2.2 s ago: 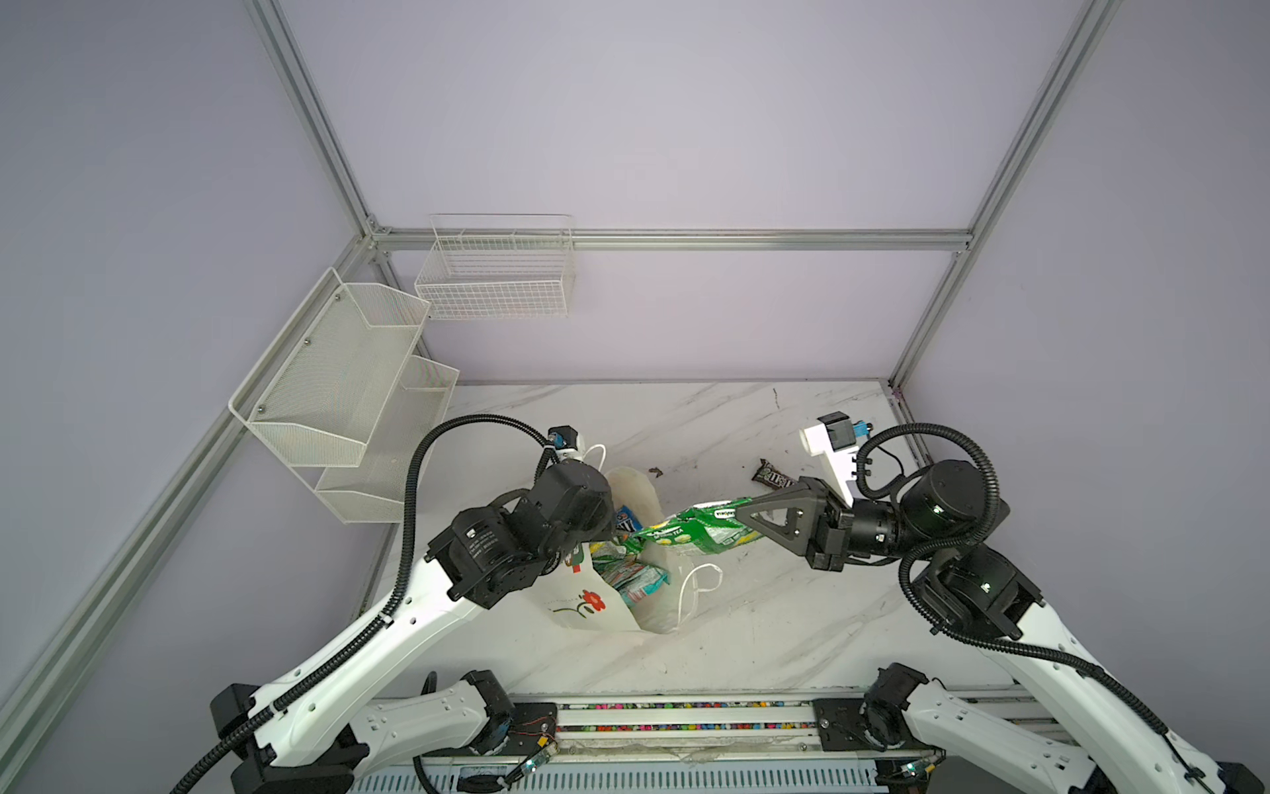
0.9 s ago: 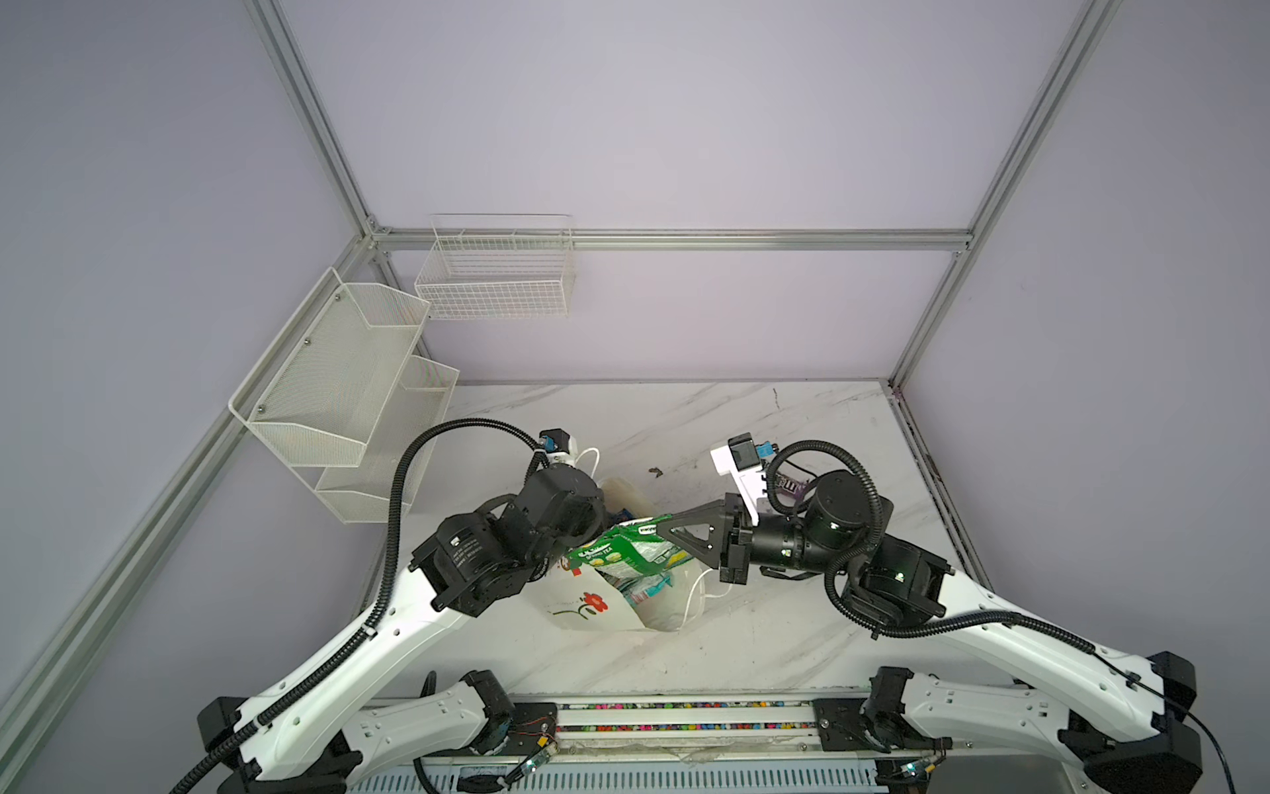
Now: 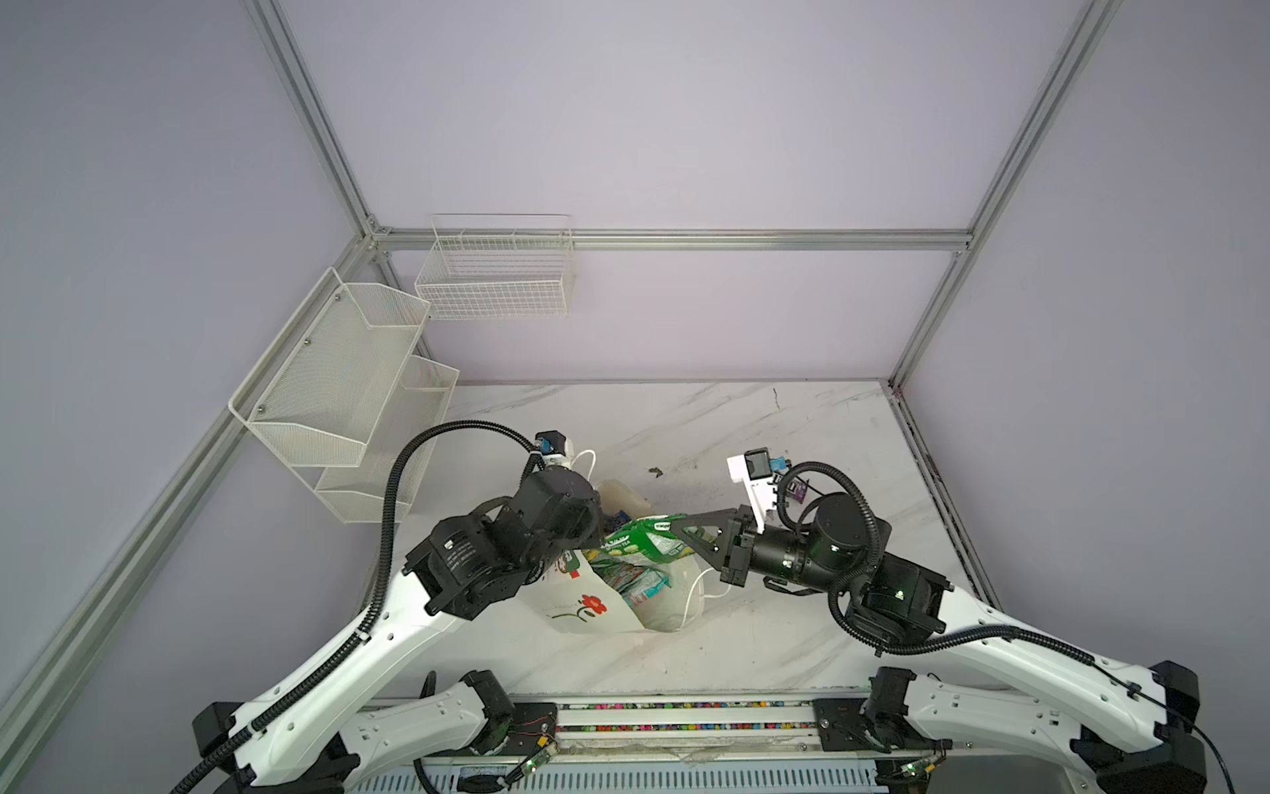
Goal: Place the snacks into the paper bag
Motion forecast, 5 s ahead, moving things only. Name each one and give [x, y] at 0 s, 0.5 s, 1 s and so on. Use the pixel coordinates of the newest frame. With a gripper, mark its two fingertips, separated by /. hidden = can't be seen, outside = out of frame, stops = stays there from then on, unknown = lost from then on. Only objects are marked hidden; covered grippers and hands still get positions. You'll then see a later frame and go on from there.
green snack packet: [637, 542] [645, 534] [632, 541] [624, 540] [619, 536] [617, 544] [639, 578] stops
robot's right gripper: [673, 523]/[673, 522] [671, 517]/[671, 517] [645, 526]/[646, 526] [632, 524]/[633, 524] [618, 513]/[619, 513] [604, 517]/[620, 510] [636, 503]/[656, 493] [677, 539]/[706, 526] [677, 588]/[701, 575] [683, 588]/[684, 588] [691, 548]/[692, 548]

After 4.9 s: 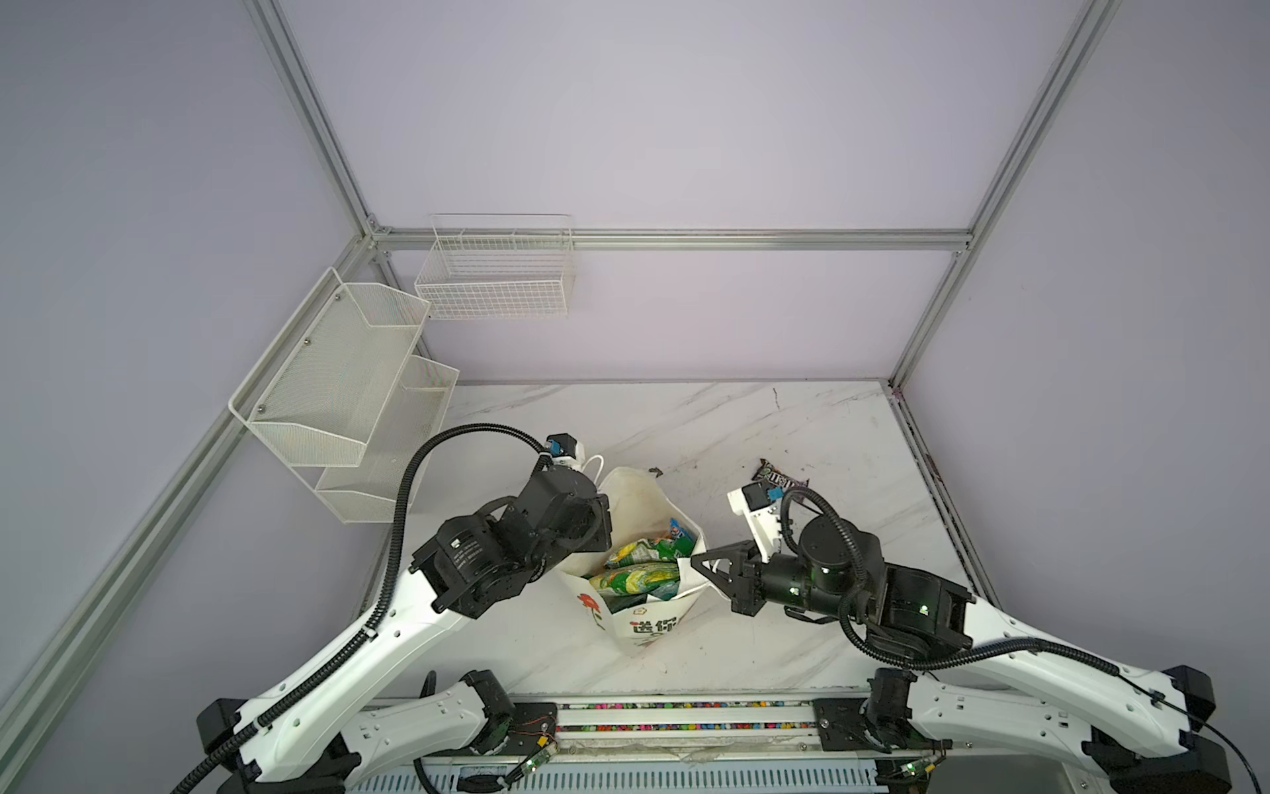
green snack packet: [635, 578] [633, 559] [635, 545] stops
white paper bag with flower print: [631, 562] [638, 546] stops
robot's right gripper: [693, 558]/[693, 557] [703, 521]/[704, 521] [697, 493]/[700, 492] [698, 473]/[727, 469] [735, 441]/[770, 444] [774, 434]/[809, 445] [797, 450]/[828, 466] [808, 468]/[833, 487] [803, 483]/[825, 502] [798, 486]/[819, 504] [795, 480]/[812, 496]

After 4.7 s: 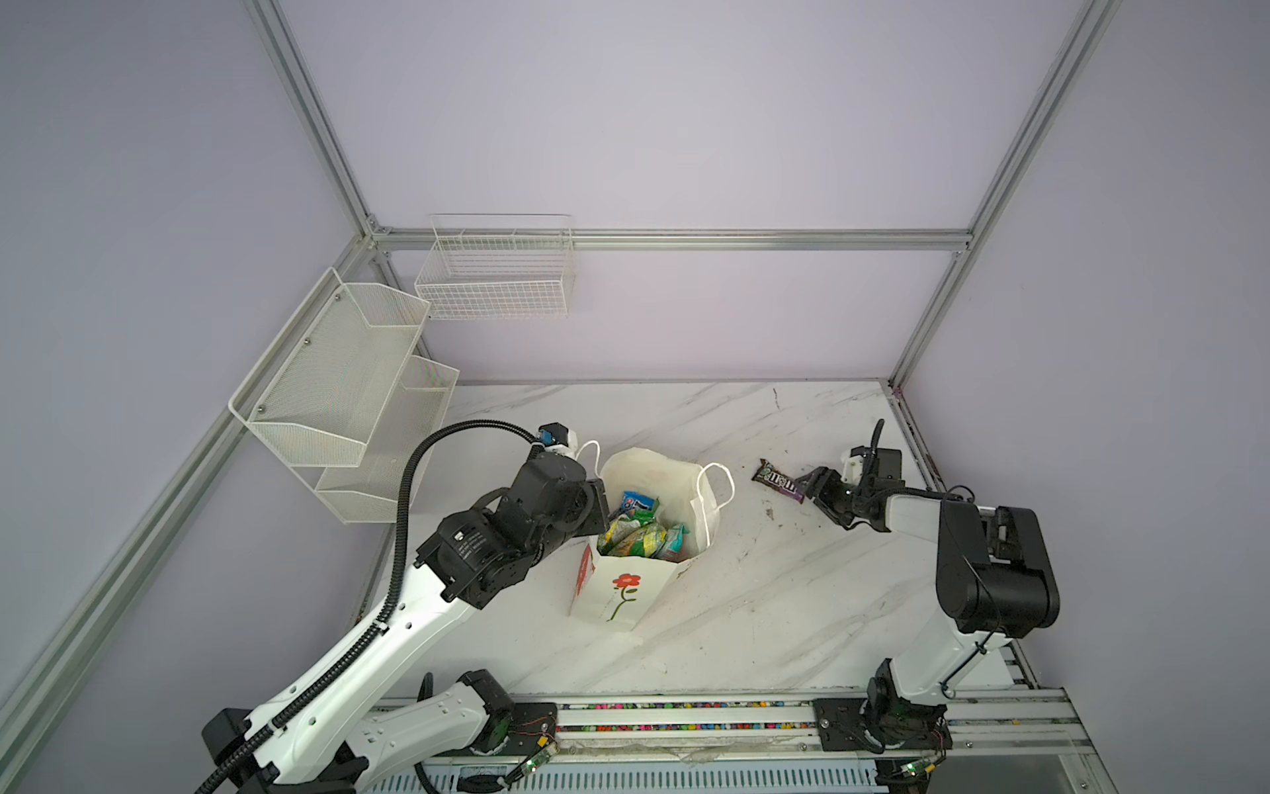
brown and purple M&M's packet: [780, 480] [780, 480] [780, 480] [780, 480] [780, 484] [778, 494] [783, 480] [789, 467] [796, 447] [802, 434] [807, 426]
robot's right gripper: [797, 483]/[815, 500] [795, 478]/[812, 493] [795, 476]/[811, 490] [797, 478]/[810, 489] [798, 485]/[802, 489] [799, 494]/[801, 495] [805, 472]/[806, 473] [812, 455]/[813, 457] [823, 436]/[824, 437] [833, 420]/[834, 421] [838, 413]/[839, 413]

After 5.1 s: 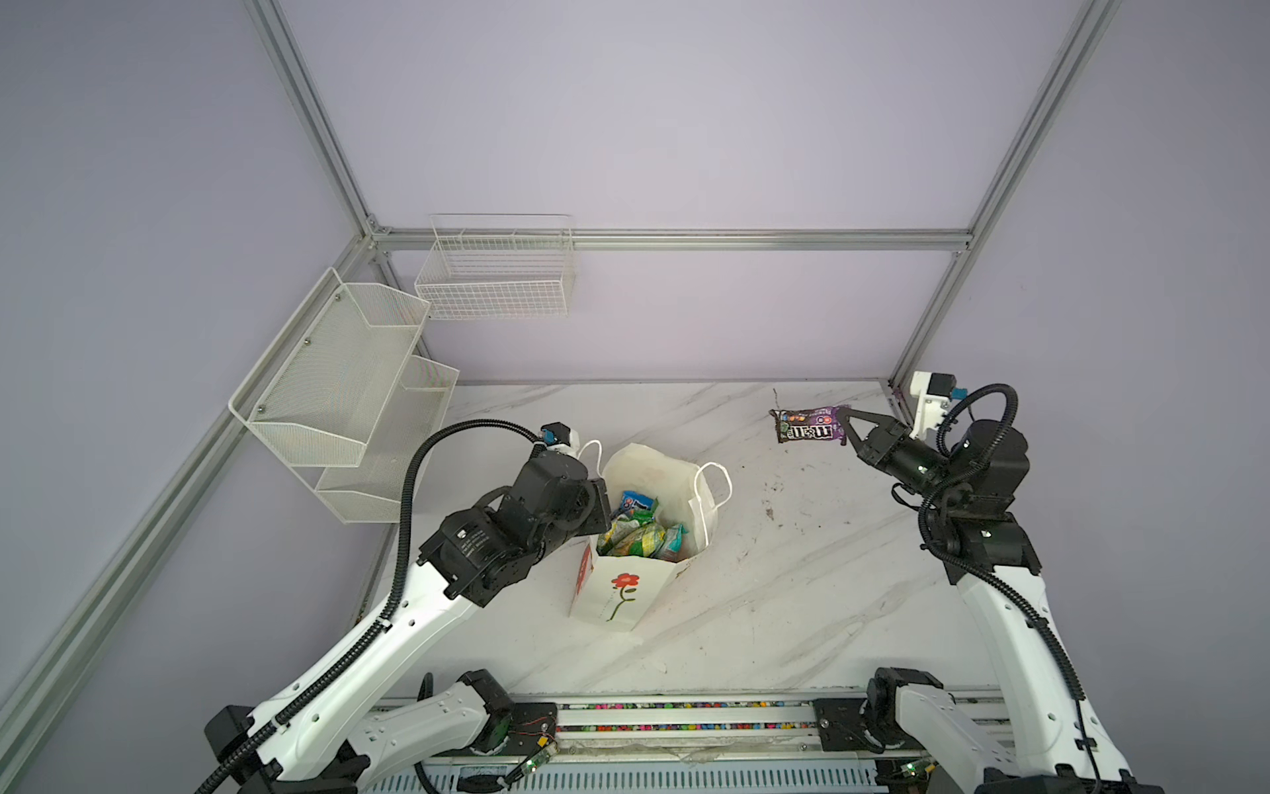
brown and purple M&M's packet: [808, 425] [804, 421] [801, 417] [787, 416] [771, 419] [751, 424] [714, 436] [681, 453] [659, 467] [638, 481] [634, 487]
robot's right gripper: [839, 413]/[839, 413] [839, 410]/[839, 410] [838, 406]/[839, 406] [819, 405]/[819, 405] [807, 406]/[807, 406] [787, 408]/[787, 408] [743, 420]/[743, 420] [702, 436]/[703, 436] [669, 453]/[670, 452] [648, 464]/[649, 464] [641, 469]/[642, 469]

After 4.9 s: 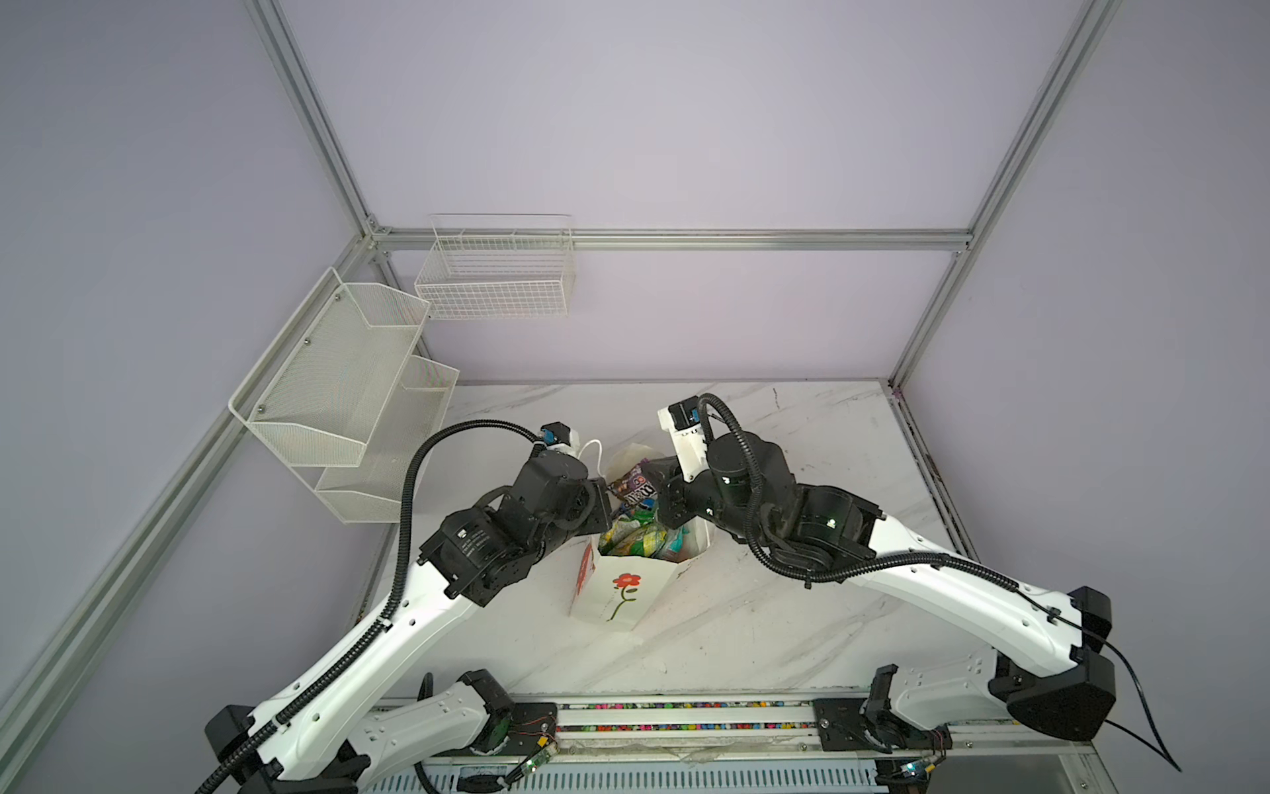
brown and purple M&M's packet: [635, 486] [631, 494] [624, 498] [625, 512] [639, 518] [645, 514] [645, 514] [645, 514] [649, 509] [653, 505] [661, 499]
robot's right gripper: [643, 468]/[644, 468] [636, 477]/[638, 476] [631, 483]/[632, 482] [605, 490]/[638, 472] [628, 469]/[672, 452] [673, 457]/[720, 451] [697, 471]/[738, 467] [712, 478]/[714, 478] [711, 461]/[712, 460] [714, 453]/[715, 453] [726, 436]/[728, 436]

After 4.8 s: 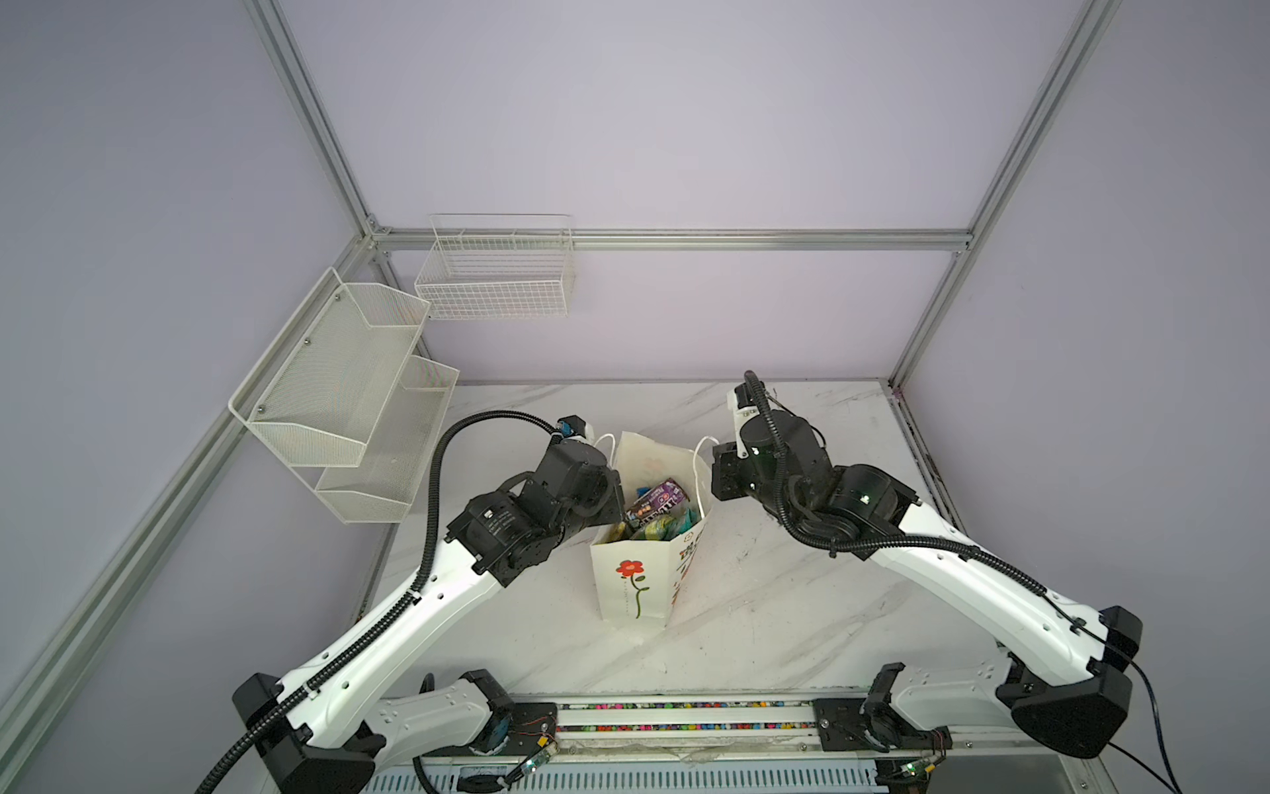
green snack packet: [647, 528] [663, 516] [680, 503] [692, 498] stops
white paper bag with flower print: [647, 532] [665, 521] [683, 510] [696, 506] stops
brown and purple M&M's packet: [655, 502] [667, 495] [680, 487] [689, 485] stops
robot's left gripper: [612, 487]/[614, 487] [625, 484]/[626, 484] [636, 475]/[637, 474] [643, 465]/[644, 465] [641, 452]/[656, 450] [625, 451]/[679, 444] [595, 431]/[653, 427] [549, 432]/[612, 432] [531, 469]/[594, 473] [517, 492]/[578, 493] [504, 510]/[565, 508]
robot's right gripper: [717, 449]/[718, 448] [737, 426]/[738, 426] [748, 417]/[750, 417] [752, 411]/[753, 411] [739, 406]/[761, 405] [729, 411]/[772, 409] [749, 405]/[795, 403] [774, 408]/[822, 406] [788, 440]/[838, 437] [798, 468]/[845, 469] [803, 487]/[845, 488]

